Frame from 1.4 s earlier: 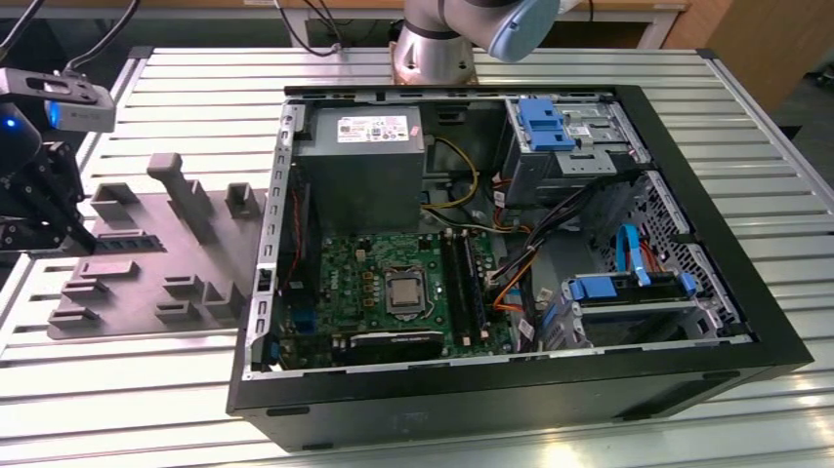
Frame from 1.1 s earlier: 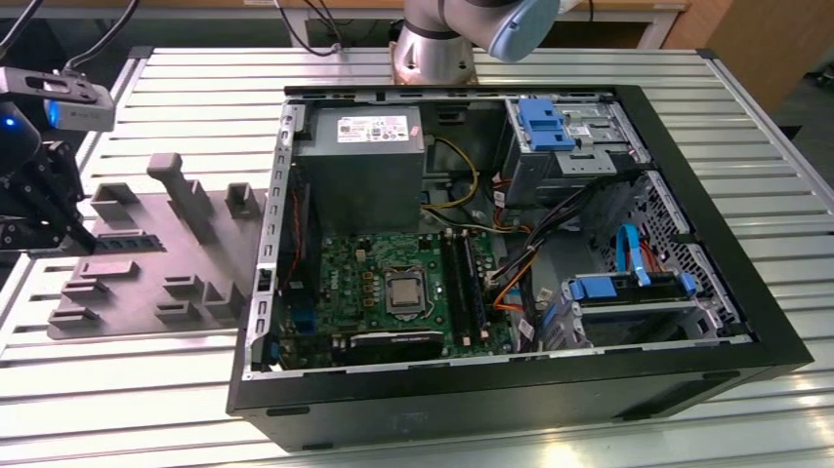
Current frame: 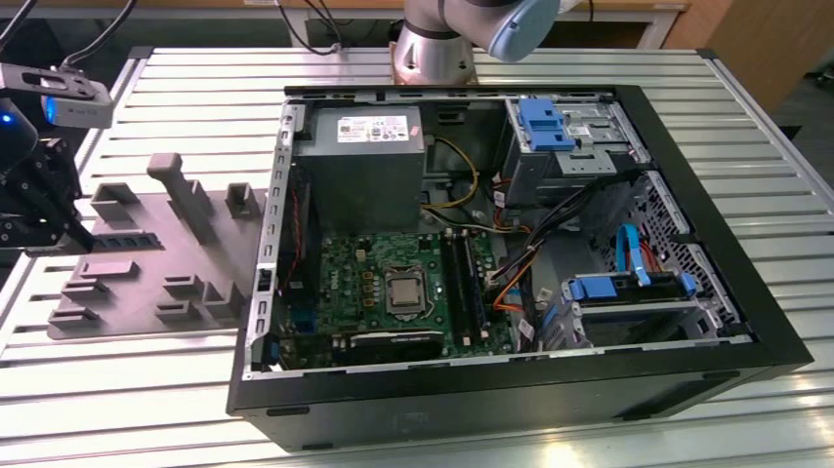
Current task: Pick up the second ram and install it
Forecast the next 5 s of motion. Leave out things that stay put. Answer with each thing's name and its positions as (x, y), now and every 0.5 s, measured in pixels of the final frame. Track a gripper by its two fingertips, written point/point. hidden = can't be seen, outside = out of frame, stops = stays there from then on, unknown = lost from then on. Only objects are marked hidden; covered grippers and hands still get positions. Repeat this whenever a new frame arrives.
RAM stick: (91, 244) (90, 243) (89, 242) (89, 241) (88, 240) (86, 239) (84, 238) (82, 236) (81, 233) stops
gripper: (95, 265)/(93, 268) (94, 264)/(92, 268) (93, 263)/(92, 267) (92, 263)/(91, 266) (91, 262)/(89, 265) (89, 260)/(88, 264) (88, 259)/(86, 262) (86, 257)/(84, 260) stops

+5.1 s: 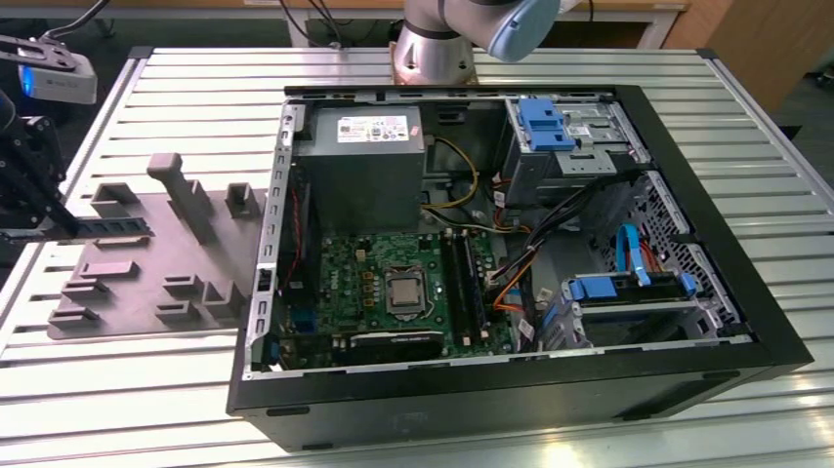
RAM stick: (77, 230) (76, 229) (75, 227) (74, 227) (72, 225) (71, 223) (70, 222) (70, 222) (68, 220) stops

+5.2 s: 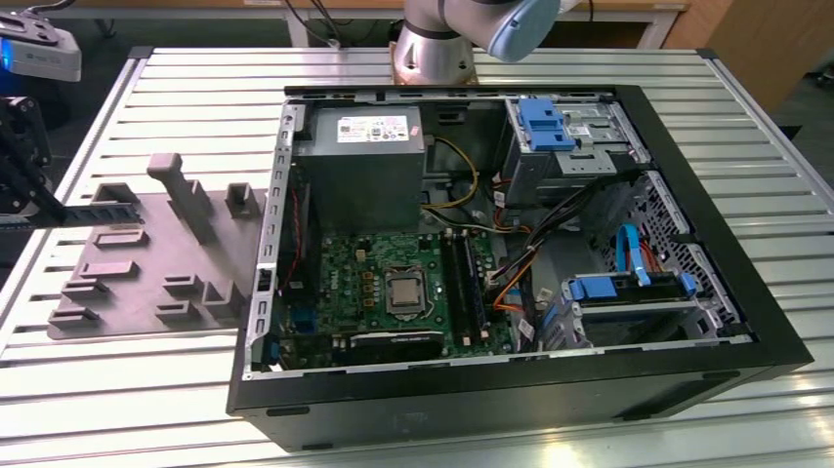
RAM stick: (64, 216) (62, 214) (60, 212) (57, 209) (56, 208) (55, 207) (54, 206) (53, 205) (52, 204) stops
gripper: (67, 241)/(66, 245) (66, 240)/(64, 243) (64, 238)/(62, 241) (61, 236)/(59, 239) (59, 234)/(57, 238) (58, 233)/(56, 237) (57, 232)/(55, 236) (56, 232)/(55, 235) (55, 231)/(53, 234) stops

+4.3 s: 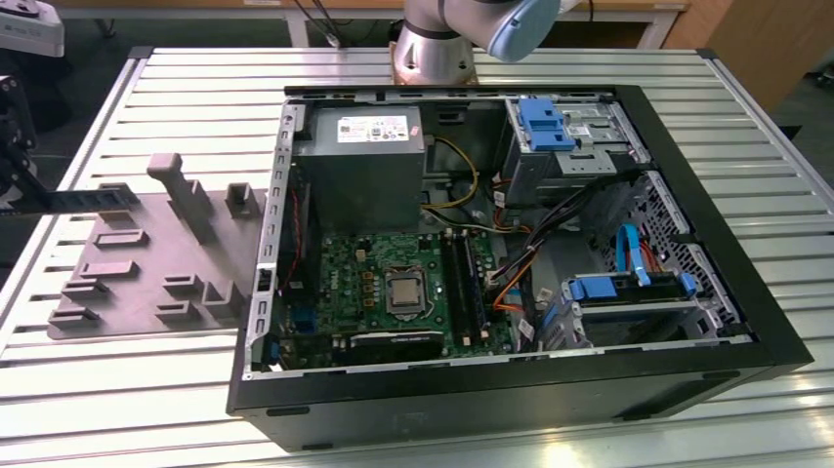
RAM stick: (51, 203) (48, 200) (46, 198) (44, 196) (42, 194) (40, 191) (38, 189) (35, 185) (31, 181) (27, 177) (22, 171)
gripper: (54, 229)/(52, 233) (51, 227)/(49, 231) (49, 225)/(47, 229) (47, 223)/(45, 227) (45, 221)/(43, 225) (43, 220)/(41, 223) (41, 218)/(39, 222) (38, 216)/(36, 220) (34, 212)/(32, 216) (29, 208)/(27, 212) (23, 203)/(21, 207)

